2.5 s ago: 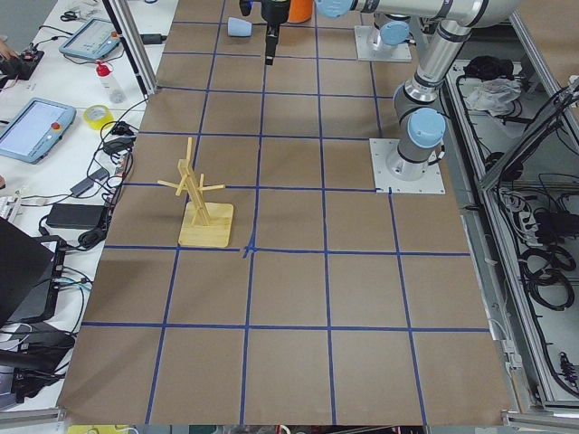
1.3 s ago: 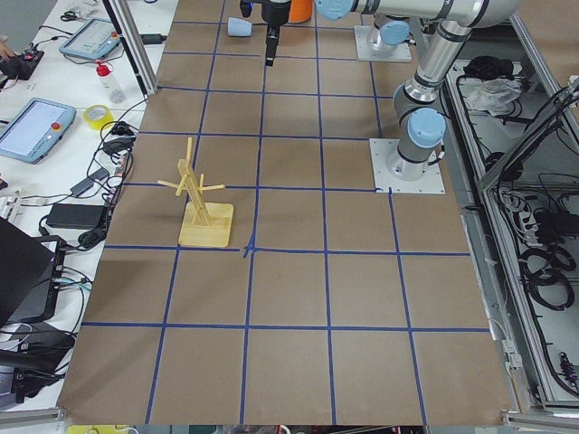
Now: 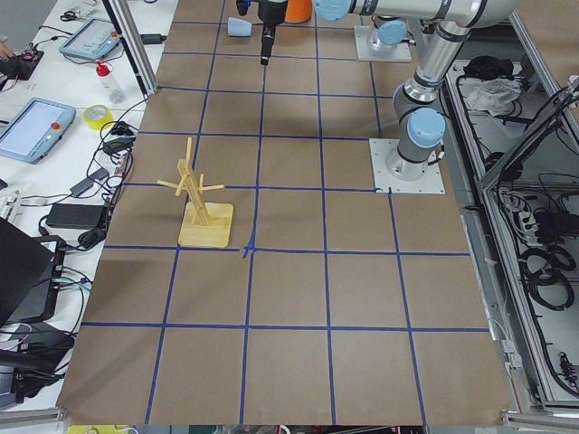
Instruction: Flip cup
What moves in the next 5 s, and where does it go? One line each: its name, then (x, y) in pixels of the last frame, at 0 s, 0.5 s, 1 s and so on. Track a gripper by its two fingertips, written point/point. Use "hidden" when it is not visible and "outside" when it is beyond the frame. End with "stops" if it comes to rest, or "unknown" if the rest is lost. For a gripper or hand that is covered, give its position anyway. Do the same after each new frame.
light blue cup: (239, 27) (239, 27) (239, 27) (236, 30) (230, 36) (225, 41) (226, 55) (235, 78) (241, 91) (246, 99) (244, 101)
robot's left gripper: (264, 65)/(266, 47) (262, 67)/(264, 48) (262, 70)/(264, 51) (263, 72)/(265, 54) (265, 71)/(267, 53) (267, 73)/(269, 55) (269, 73)/(271, 55) (275, 74)/(276, 55) stops
robot's right gripper: (251, 7)/outside (238, 22)/(242, 9) (237, 32)/(240, 20) (238, 37)/(241, 25) (234, 36)/(236, 26) (227, 44)/(222, 33) (236, 69)/(222, 59) (247, 91)/(230, 86) (253, 101)/(236, 98) (255, 104)/(238, 101) (256, 108)/(238, 105)

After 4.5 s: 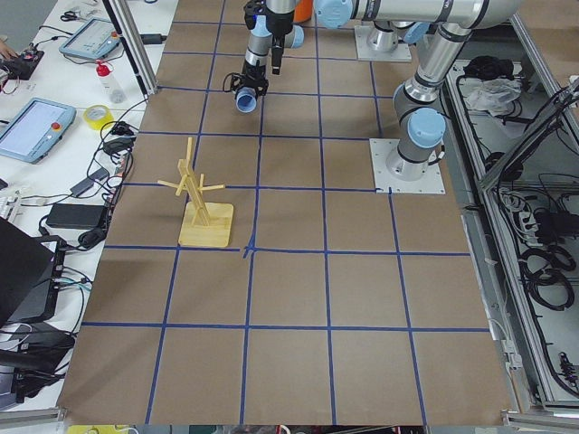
light blue cup: (246, 99) (244, 101) (242, 104) (240, 107) hidden hidden hidden hidden hidden (230, 89) (218, 105)
robot's left gripper: (276, 75)/(277, 56) (276, 75)/(278, 56) (276, 75)/(277, 56) (272, 80)/(273, 61) (253, 91)/(253, 68) (236, 109)/(236, 86) (236, 110)/(234, 87) (243, 111)/(240, 90) (244, 99)/(243, 92) (235, 82)/(235, 81) (210, 95)/(210, 93)
robot's right gripper: (255, 104)/(237, 100) (257, 108)/(239, 105) (255, 98)/(234, 92) (250, 74)/(230, 62) (241, 53)/(231, 37) (241, 24)/(237, 8) (251, 10)/outside (257, 7)/outside (259, 6)/outside (259, 3)/outside (270, 0)/outside

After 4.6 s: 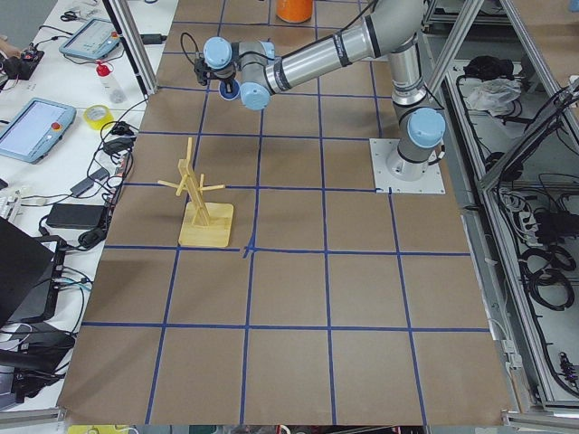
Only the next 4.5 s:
light blue cup: (230, 89) (215, 109) (202, 128) (207, 135) (213, 142) stops
robot's left gripper: (232, 81)/(231, 80) (208, 100)/(208, 99) (204, 125)/(204, 124) (212, 135)/(213, 134) (211, 130)/(215, 120) (232, 90)/(236, 72) (250, 64)/(255, 47) (253, 61)/(258, 44) stops
robot's right gripper: (261, 3)/outside outside outside outside stops

